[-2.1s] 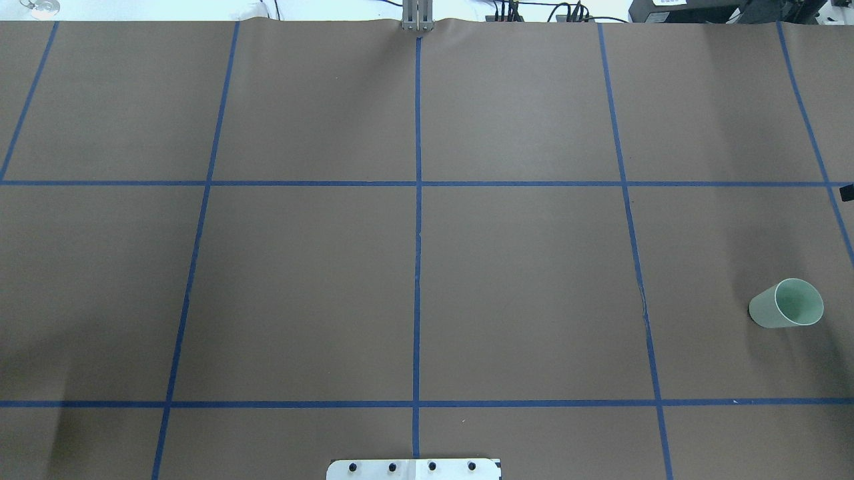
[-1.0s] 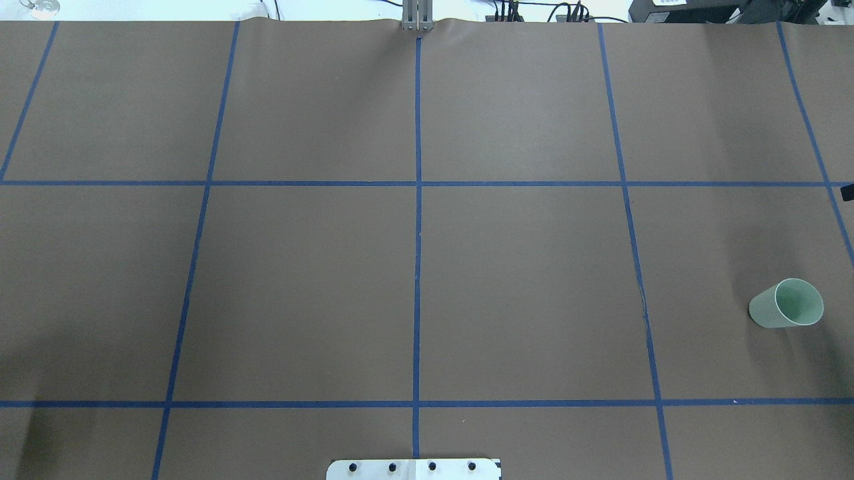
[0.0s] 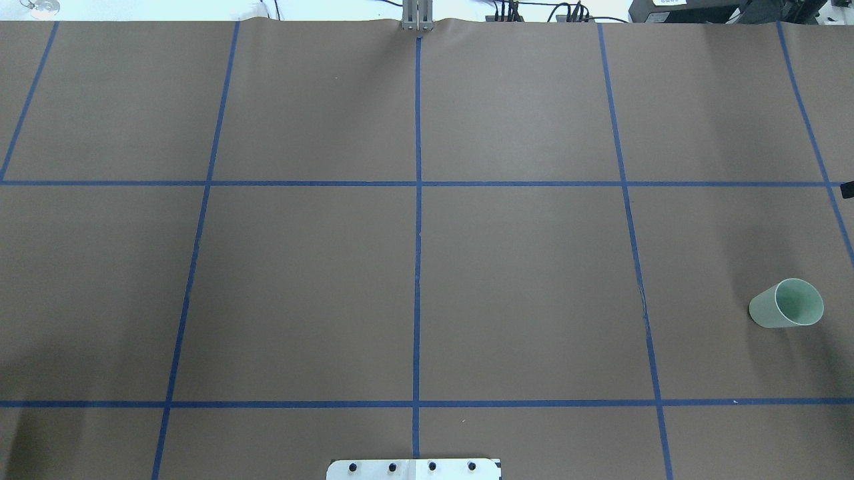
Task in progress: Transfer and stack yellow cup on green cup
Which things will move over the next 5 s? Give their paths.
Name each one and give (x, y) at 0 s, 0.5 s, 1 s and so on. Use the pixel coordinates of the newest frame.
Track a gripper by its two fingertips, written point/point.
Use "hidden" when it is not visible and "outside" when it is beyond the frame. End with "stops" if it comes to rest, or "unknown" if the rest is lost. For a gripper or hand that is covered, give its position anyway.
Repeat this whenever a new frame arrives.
right gripper: (842, 191)/(853, 195) (842, 191)/(853, 195) (841, 190)/(853, 194) (841, 189)/(853, 193) (841, 189)/(853, 193) (841, 190)/(853, 194) (840, 190)/(853, 194) (837, 188)/(853, 192) (828, 183)/(853, 187) (812, 176)/(850, 180) (797, 169)/(846, 173)

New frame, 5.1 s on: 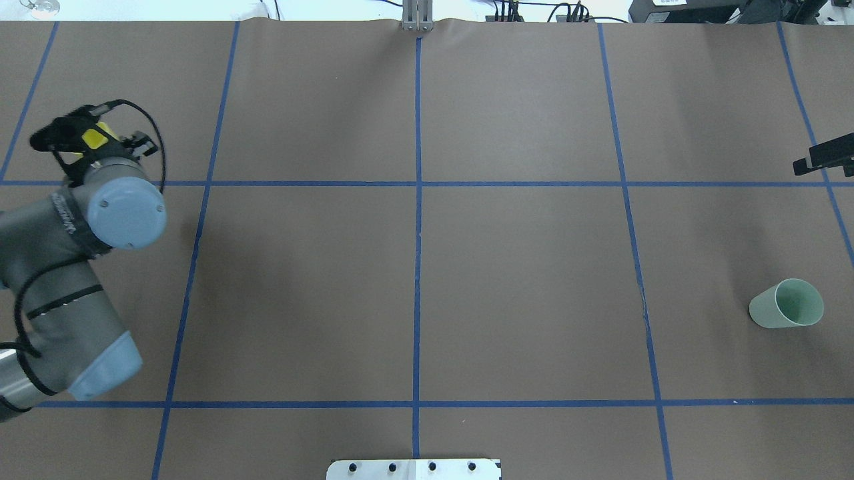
yellow cup: (96, 141) (217, 138) (330, 140) (418, 151) (472, 165) (494, 182) (501, 189) (503, 191) (505, 192) stops
left gripper: (77, 144)/(117, 139) (198, 138)/(239, 139) (311, 138)/(352, 146) (399, 147)/(439, 162) (453, 161)/(493, 179) (476, 179)/(515, 199) (482, 187)/(521, 208) (485, 189)/(524, 210) (487, 190)/(526, 211) stops
right gripper: (795, 168)/(846, 172) (772, 153)/(822, 159) (731, 141)/(780, 148) (649, 130)/(699, 138) (584, 131)/(635, 141) (551, 152)/(602, 161) (539, 163)/(589, 172) (534, 171)/(579, 180) (530, 180)/(567, 187) (526, 188)/(555, 195) (526, 191)/(547, 198)

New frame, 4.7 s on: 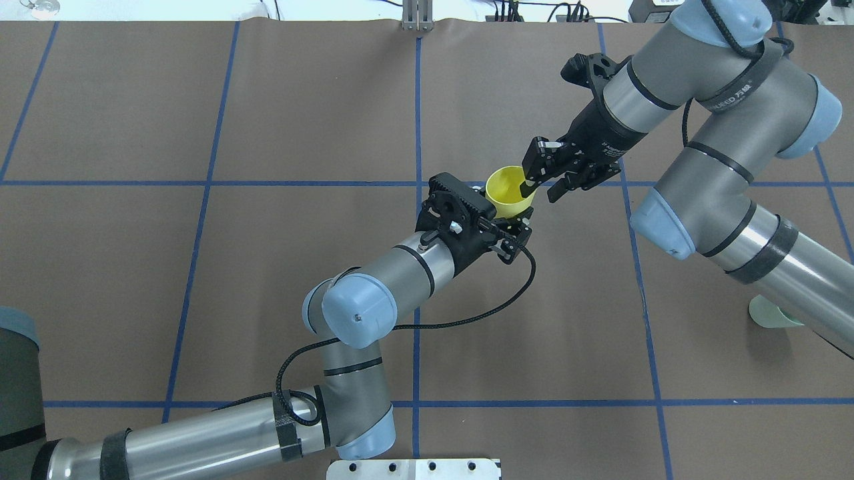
yellow cup: (508, 193) (510, 196) (511, 197) (513, 198) (539, 169) (614, 117) (744, 146) (783, 191) (820, 236) (828, 263) (811, 271)
left gripper: (490, 191)/(530, 212) (490, 191)/(531, 214) (489, 191)/(534, 215) (490, 189)/(540, 217) (486, 188)/(538, 221) (462, 187)/(511, 217) (391, 148)/(439, 160) (320, 92)/(358, 97) (248, 36)/(276, 35) outside outside
right gripper: (524, 191)/(551, 197) (527, 191)/(545, 198) (529, 192)/(541, 199) (532, 191)/(541, 197) (562, 160)/(570, 163) (643, 107)/(652, 110) (775, 138)/(785, 141) outside outside outside (836, 262)/(849, 263)

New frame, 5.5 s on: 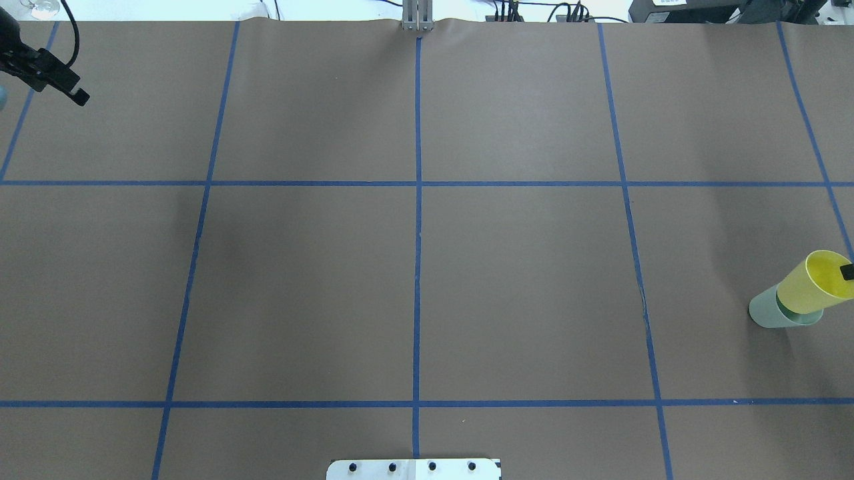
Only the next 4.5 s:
yellow cup: (815, 283) (808, 291) (801, 300) stops
right gripper: (843, 272)/(853, 273) (839, 275)/(853, 277) (835, 278)/(853, 281) (829, 266)/(853, 269) (836, 230)/(853, 234) outside outside outside outside outside

